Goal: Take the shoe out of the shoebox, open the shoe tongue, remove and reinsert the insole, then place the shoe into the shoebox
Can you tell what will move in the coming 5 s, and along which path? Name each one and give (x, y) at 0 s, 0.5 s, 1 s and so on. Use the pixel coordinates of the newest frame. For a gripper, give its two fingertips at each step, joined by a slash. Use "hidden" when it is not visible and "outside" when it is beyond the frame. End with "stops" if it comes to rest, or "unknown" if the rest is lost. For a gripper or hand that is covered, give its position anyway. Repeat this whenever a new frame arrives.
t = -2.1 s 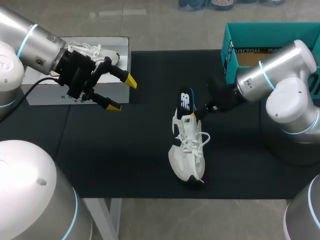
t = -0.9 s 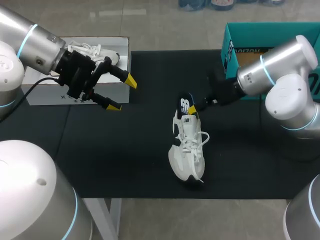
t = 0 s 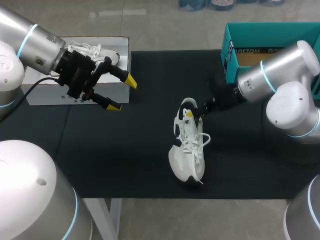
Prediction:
robot's right gripper: (188, 119)/(194, 117) (190, 108)/(206, 105) (185, 113)/(205, 107) (180, 112)/(196, 108) (187, 111)/(187, 111) (185, 112)/(186, 112) (184, 121)/(185, 121) (184, 117)/(184, 117) (194, 113)/(194, 113) (191, 126)/(191, 126) (191, 115)/(191, 115)

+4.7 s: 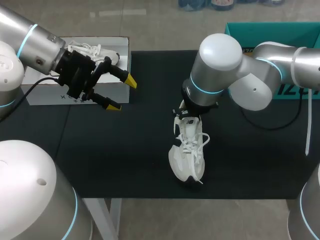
robot's right gripper: (189, 124)/(189, 124) (193, 115)/(193, 115) (189, 127)/(189, 127) (189, 125)/(189, 125) (189, 118)/(189, 118) (186, 126)/(191, 125) (175, 122)/(197, 118) (178, 111)/(200, 106) (190, 120)/(196, 119) (190, 123)/(190, 123) (190, 111)/(190, 111)

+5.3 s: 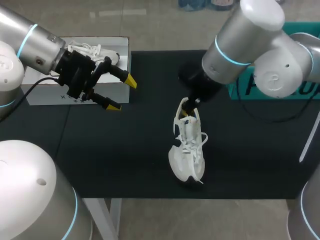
white sneaker: (187, 142) (187, 142) (187, 142) (187, 142) (187, 142) (187, 142) (187, 141) (187, 140) (188, 140) (188, 142) (191, 128)
black insole with white logo: (187, 143) (187, 143) (187, 143) (187, 143) (187, 143) (187, 142) (187, 142) (187, 141) (187, 141) (187, 143) (191, 130)
robot's right gripper: (185, 115)/(187, 113) (176, 122)/(186, 105) (184, 118)/(190, 97) (188, 110)/(191, 91) (187, 110)/(189, 92) (187, 113)/(189, 95) (188, 111)/(190, 93) (191, 107)/(191, 99) (189, 109)/(190, 101) (189, 106)/(189, 103) (186, 104)/(186, 102)

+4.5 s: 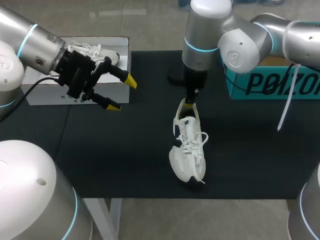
white sneaker: (188, 142) (191, 128) (194, 113) (204, 98) (213, 82) (222, 67) (242, 61) (258, 55) (268, 48) (279, 41) (288, 35)
black insole with white logo: (187, 143) (191, 130) (194, 116) (204, 101) (214, 85) (223, 69) (243, 64) (255, 61) hidden hidden hidden
robot's right gripper: (189, 106)/(189, 103) (186, 104)/(186, 102) (200, 73)/(201, 70) (219, 41)/(220, 39) (221, 42)/(222, 40) (242, 23)/(243, 21) (279, 22)/(281, 21) (282, 22)/(284, 21) (297, 18)/(299, 17) outside outside

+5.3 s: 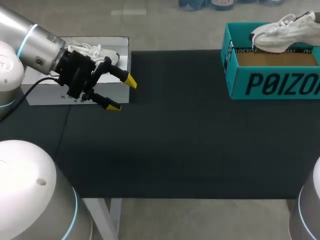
white sneaker: (294, 33) (290, 45) (286, 54) (283, 61) (279, 69) (278, 73) stops
robot's left gripper: (135, 88)/(121, 108) (135, 88)/(121, 108) (135, 88)/(121, 108) (135, 88)/(121, 108) (135, 88)/(121, 108) (135, 88)/(121, 108) (135, 88)/(121, 108) (135, 88)/(121, 108) (135, 88)/(121, 108) (119, 82)/(103, 97) (58, 77)/(38, 79)
robot's right gripper: outside outside outside outside (314, 63)/(316, 63) (311, 72)/(314, 72) (309, 72)/(314, 73) (296, 56)/(319, 58) (286, 55)/(313, 56) stops

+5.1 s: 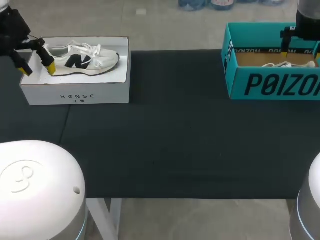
robot's left gripper: (53, 74)/(32, 76) (54, 70)/(32, 70) (39, 55)/(14, 55) (39, 55)/(16, 54) (42, 49)/(21, 47) (51, 48)/(32, 46) (53, 51)/(33, 50) (57, 50)/(37, 50) (57, 52)/(40, 52) (50, 53)/(41, 53) (47, 52)/(46, 52)

